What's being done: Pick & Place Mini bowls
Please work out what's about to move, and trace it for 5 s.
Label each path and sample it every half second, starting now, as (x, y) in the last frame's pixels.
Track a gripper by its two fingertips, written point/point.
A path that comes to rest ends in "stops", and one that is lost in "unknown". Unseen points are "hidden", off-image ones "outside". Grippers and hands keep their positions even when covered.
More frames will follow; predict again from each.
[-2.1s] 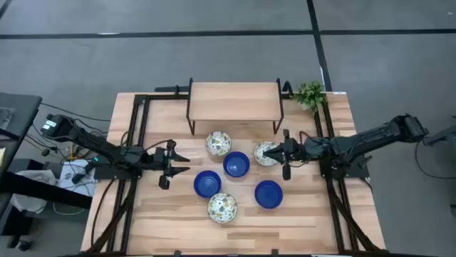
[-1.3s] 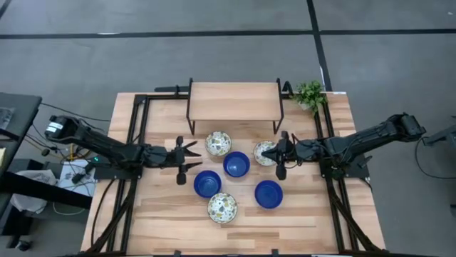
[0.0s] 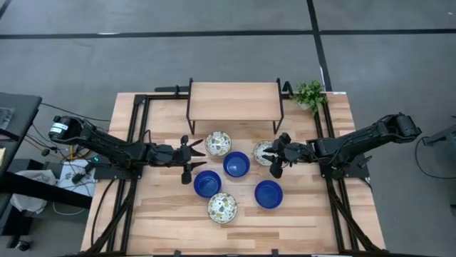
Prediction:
robot's right gripper: (262, 156)/(264, 152) (267, 151)/(269, 148) (277, 145)/(281, 142) (277, 145)/(281, 142) (277, 146)/(280, 143) (276, 147)/(280, 144) (276, 149)/(279, 146) stops

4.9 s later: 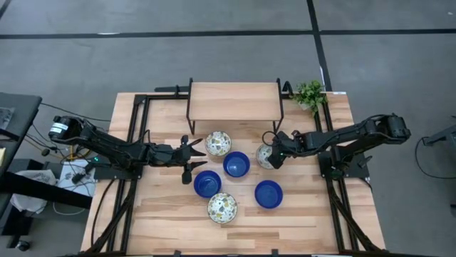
white floral patterned mini bowl: (269, 156) (268, 156) (268, 157) (267, 157) (267, 156) (264, 153) (258, 150) (251, 153) (247, 156) (244, 160) (242, 163)
robot's left gripper: (207, 156)/(207, 162) (207, 156)/(207, 162) (207, 156)/(207, 162) (207, 156)/(207, 162) (207, 156)/(207, 162) (207, 156)/(207, 162) (207, 155)/(208, 161) (210, 154)/(210, 160) (219, 163)/(219, 168) (225, 161)/(224, 166) (229, 169)/(226, 174)
robot's right gripper: (277, 149)/(278, 148) (277, 149)/(277, 148) (276, 147)/(276, 147) (274, 147)/(274, 146) (273, 146)/(273, 146) (271, 142)/(271, 142) (265, 136)/(265, 136) (255, 140)/(255, 140) (254, 141)/(254, 141) (247, 151)/(247, 151) (246, 151)/(246, 151)

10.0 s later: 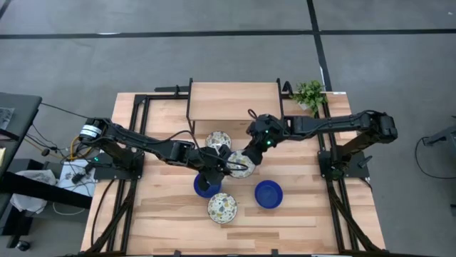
white floral patterned mini bowl: (240, 163) (240, 163) (238, 160) (237, 156) (233, 147) (229, 135) (224, 124) (211, 94) (207, 89) (209, 92) (207, 95)
robot's left gripper: (231, 172)/(231, 172) (230, 173)/(230, 173) (230, 173)/(230, 173) (227, 168)/(227, 168) (228, 166)/(227, 166) (227, 161)/(227, 162) (220, 136)/(220, 136) (209, 104)/(209, 104) (206, 102)/(206, 102) (208, 105)/(208, 105) (206, 108)/(206, 108)
robot's right gripper: (242, 155)/(244, 152) (243, 152)/(244, 149) (248, 142)/(249, 139) (258, 130)/(261, 126) (265, 136)/(265, 135) (278, 145)/(278, 145) (279, 149)/(279, 149) (279, 149)/(279, 149) (279, 149)/(279, 149) (276, 153)/(276, 153) (276, 153)/(276, 153)

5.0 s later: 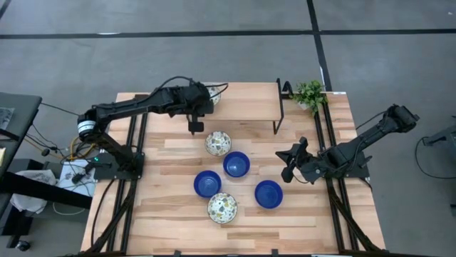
robot's left gripper: (206, 108)/(206, 108) (206, 108)/(206, 108) (205, 106)/(205, 107) (205, 104)/(205, 108) (204, 103)/(205, 109) (202, 99)/(203, 106) (203, 105)/(204, 113) (209, 125)/(209, 133) (207, 151)/(207, 159) (210, 157)/(209, 164) (210, 157)/(209, 164)

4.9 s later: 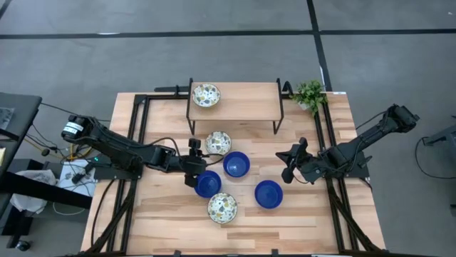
robot's left gripper: (209, 157)/(209, 164) (210, 157)/(209, 164) (210, 157)/(209, 164) (208, 158)/(207, 165) (207, 151)/(207, 158) (208, 150)/(207, 157) (205, 145)/(204, 152) (206, 148)/(205, 154) (206, 149)/(205, 155) stops

